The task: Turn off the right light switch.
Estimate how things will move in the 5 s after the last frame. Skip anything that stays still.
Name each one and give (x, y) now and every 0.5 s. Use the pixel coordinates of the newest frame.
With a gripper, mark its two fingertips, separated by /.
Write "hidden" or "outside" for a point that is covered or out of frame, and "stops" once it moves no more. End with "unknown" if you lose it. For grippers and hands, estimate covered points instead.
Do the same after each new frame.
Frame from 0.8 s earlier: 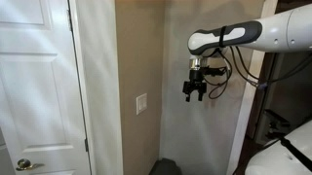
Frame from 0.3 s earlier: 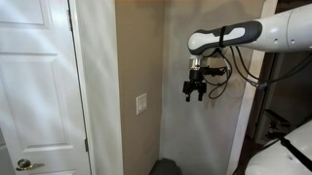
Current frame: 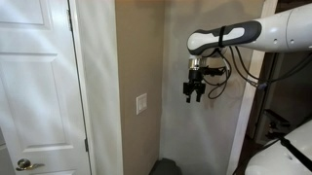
gripper: (198, 102)/(189, 103) (178, 97)/(175, 97) (165, 100)/(165, 100) (157, 101)/(157, 101) (152, 102)/(152, 102) (150, 102)/(150, 102) (148, 106)/(148, 106) (148, 106)/(148, 106) (146, 104)/(146, 104) (146, 108)/(146, 108) (146, 107)/(146, 107)

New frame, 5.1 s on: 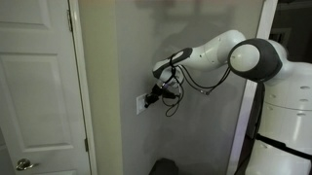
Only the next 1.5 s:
gripper: (146, 107)/(146, 107) (152, 107)/(152, 107) (157, 109)/(157, 109) (157, 109)/(157, 109)

